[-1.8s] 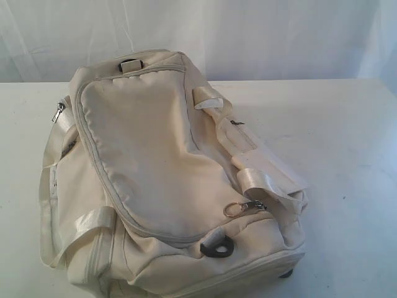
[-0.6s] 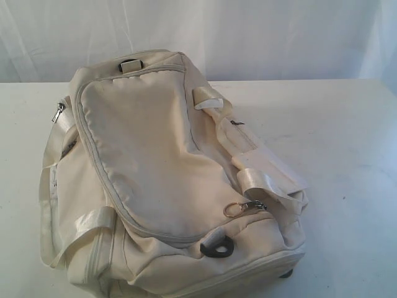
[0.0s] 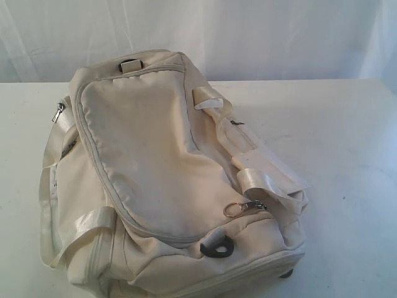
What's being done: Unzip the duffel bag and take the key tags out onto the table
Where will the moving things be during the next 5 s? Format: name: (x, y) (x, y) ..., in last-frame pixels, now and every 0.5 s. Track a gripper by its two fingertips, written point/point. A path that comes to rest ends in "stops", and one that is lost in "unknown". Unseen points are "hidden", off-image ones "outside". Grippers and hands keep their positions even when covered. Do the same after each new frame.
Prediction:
robot's left gripper: outside outside outside (60, 114)/(62, 115) (69, 39)/(71, 40) (58, 34)/(80, 47) (94, 66)/(113, 76) (86, 81)/(88, 82) (83, 70)/(86, 71) (81, 63)/(83, 64) (81, 63)/(83, 64)
robot's right gripper: outside outside outside (371, 201)/(371, 201) (328, 241)/(344, 242) (292, 254)/(322, 269) (283, 243)/(309, 268) (282, 245)/(308, 270) (282, 218)/(304, 243) (281, 243)/(302, 270) (287, 229)/(305, 254)

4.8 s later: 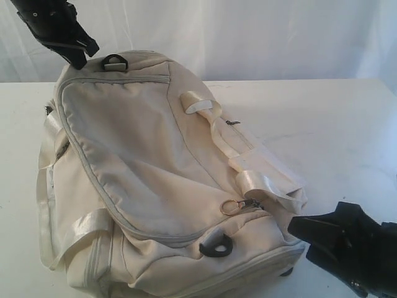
beige duffel bag: (163, 181) (163, 181) (161, 181) (158, 181) (156, 181) (153, 184) (150, 192) stops
robot's left gripper: (81, 63)/(83, 64) (81, 63)/(83, 64) (81, 63)/(83, 64) (73, 62)/(76, 63) (44, 98)/(47, 99) outside (3, 182)/(7, 183) (39, 65)/(71, 67) (96, 97)/(120, 97) (117, 113)/(139, 116) (122, 103)/(131, 104)
robot's right gripper: (288, 229)/(306, 254) (285, 236)/(304, 261) (279, 241)/(297, 266) (277, 213)/(279, 216) (302, 141)/(305, 142) (296, 120)/(298, 122) (282, 92)/(289, 96) (262, 48)/(289, 55) (230, 93)/(260, 96) (224, 108)/(244, 111) (231, 78)/(232, 78)

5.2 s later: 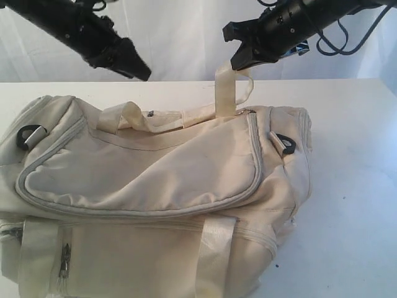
robot's left gripper: (137, 76)/(156, 75) (226, 83)/(244, 91) (202, 89)/(218, 101) (217, 80)/(228, 85) (231, 78)/(235, 80) (231, 72)/(232, 72) (233, 54)/(234, 54) (233, 57)/(234, 57) (228, 59)/(229, 59) (225, 61)/(226, 61) (224, 61)/(225, 61)
robot's right gripper: (232, 67)/(233, 67) (233, 60)/(233, 60) (233, 60)/(233, 60) (233, 60)/(233, 60) (233, 59)/(234, 59) (247, 47)/(266, 47) (239, 75)/(260, 69) (245, 88)/(247, 87) (248, 73)/(249, 73) (252, 82)/(253, 82) (257, 89)/(258, 89)

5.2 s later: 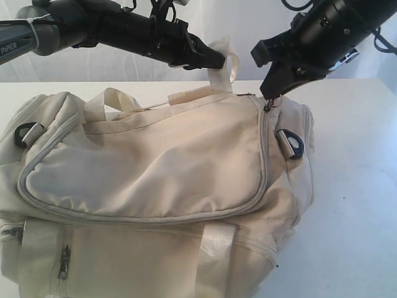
robot's right gripper: (264, 98)/(266, 98) (275, 130)/(277, 130) (268, 145)/(274, 145) (254, 130)/(283, 126) (243, 140)/(270, 139) (232, 144)/(254, 140) (230, 159)/(259, 150) (231, 162)/(252, 155) (228, 165)/(245, 160) (234, 143)/(252, 136) (249, 156)/(268, 150)

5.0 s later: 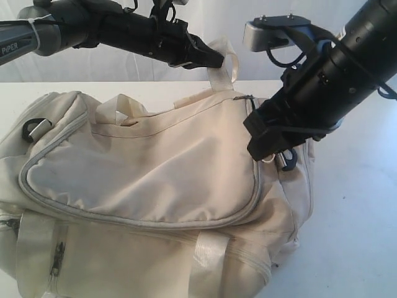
robot's left gripper: (222, 61)/(223, 61) (221, 61)/(222, 61) (221, 61)/(222, 61) (220, 60)/(222, 60) (221, 61)/(222, 61) (184, 49)/(203, 56) (126, 109)/(126, 109) (140, 247)/(140, 249) (139, 275)/(140, 276) (149, 262)/(156, 276) (161, 257)/(166, 290)
robot's right gripper: (249, 156)/(268, 150) (251, 192)/(270, 185) (213, 244)/(233, 230) (169, 266)/(191, 250) (151, 274)/(177, 255) (205, 185)/(246, 155) (229, 178)/(274, 153) (209, 219)/(247, 191) (216, 218)/(225, 168) (217, 261)/(208, 206) (229, 209)/(229, 207)

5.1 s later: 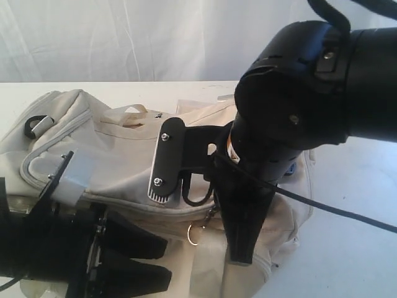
robot's left gripper: (165, 254)/(172, 287) (170, 225)/(184, 245) (182, 218)/(195, 239) (193, 201)/(211, 232) (202, 213)/(206, 218) (170, 240)/(172, 245) (112, 238)/(115, 242) (60, 241)/(63, 245) (1, 224)/(4, 228) (4, 211)/(8, 214) (2, 183)/(5, 186)
robot's right gripper: (228, 205)/(228, 203) (220, 187)/(221, 185) (217, 187)/(218, 185) (209, 195)/(211, 193) (207, 197)/(208, 194) (208, 199)/(209, 197) (212, 207)/(213, 205) (212, 206)/(213, 204) (200, 207)/(205, 198) (115, 178)/(130, 132) (53, 206)/(65, 165)

